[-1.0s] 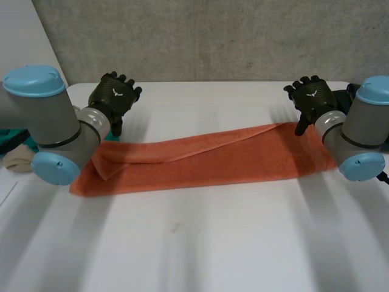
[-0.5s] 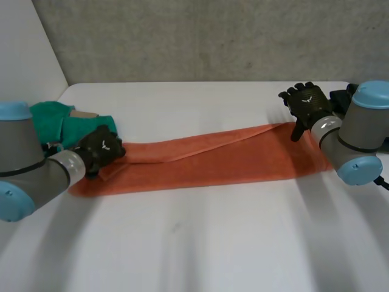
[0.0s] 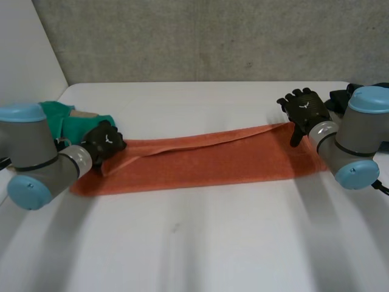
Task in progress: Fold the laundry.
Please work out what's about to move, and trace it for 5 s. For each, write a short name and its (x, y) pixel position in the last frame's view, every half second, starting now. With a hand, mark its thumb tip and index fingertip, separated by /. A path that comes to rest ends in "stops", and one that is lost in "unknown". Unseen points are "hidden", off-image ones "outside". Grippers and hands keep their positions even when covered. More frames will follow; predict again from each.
orange towel: (210, 159) (199, 156) (184, 119) (193, 67) (202, 82) (209, 115) (215, 141) (219, 154) (222, 168) (221, 156) (219, 150)
left robot hand: (103, 164)/(125, 146) (103, 118)/(118, 100) (95, 34)/(92, 23) (77, 15)/(74, 7) (75, 46)/(73, 37) (77, 86)/(76, 74) (79, 121)/(80, 107) (80, 149)/(84, 135) (81, 177)/(89, 163) (94, 135)/(100, 119) (109, 137)/(109, 93)
right robot hand: (294, 144)/(278, 102) (304, 139)/(290, 94) (269, 127)/(263, 112) outside outside outside (327, 187)/(310, 161) (348, 190)/(334, 172) (369, 193)/(358, 184) (346, 131)/(336, 122) (320, 125)/(309, 84)

